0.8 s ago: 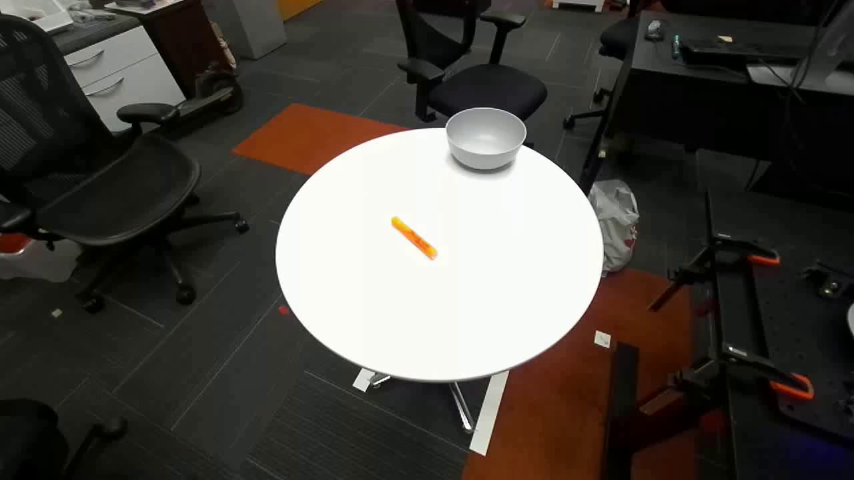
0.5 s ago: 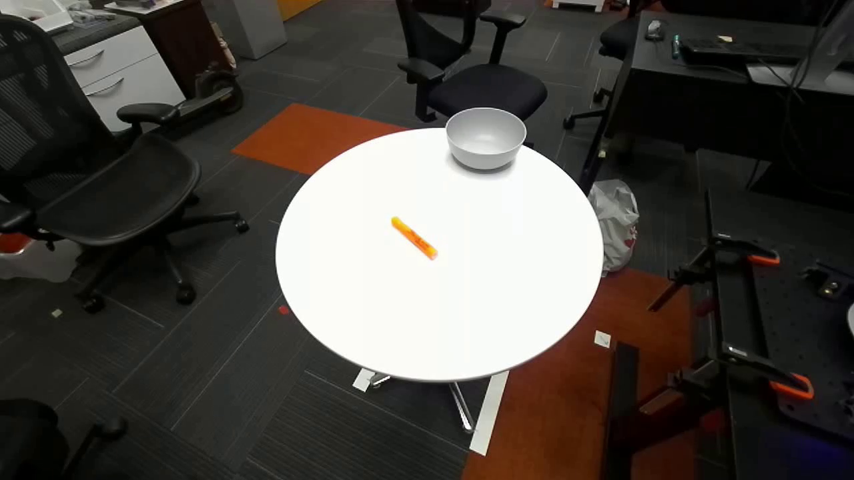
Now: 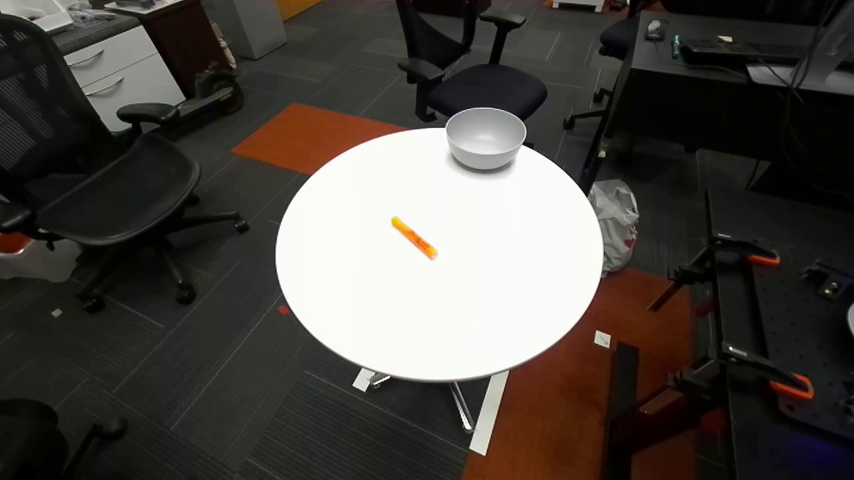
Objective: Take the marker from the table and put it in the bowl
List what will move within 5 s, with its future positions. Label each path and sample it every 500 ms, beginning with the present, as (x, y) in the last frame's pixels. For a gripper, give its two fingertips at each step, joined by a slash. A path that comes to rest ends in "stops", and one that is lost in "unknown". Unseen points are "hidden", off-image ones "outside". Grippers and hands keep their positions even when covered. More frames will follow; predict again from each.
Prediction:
orange marker: (414, 237) (414, 237) (414, 237) (414, 237) (414, 237) (414, 237) (414, 237) (410, 218) (411, 186) (449, 109) (466, 115)
gripper: outside/(780, 6) (630, 39)/(624, 84) (516, 123)/(495, 160) (462, 177)/(429, 208) (435, 197)/(399, 224) (430, 211)/(396, 237) (421, 229)/(401, 244) (412, 231)/(405, 236) (405, 178)/(397, 183) (447, 104)/(438, 106) (481, 88)/(473, 90)

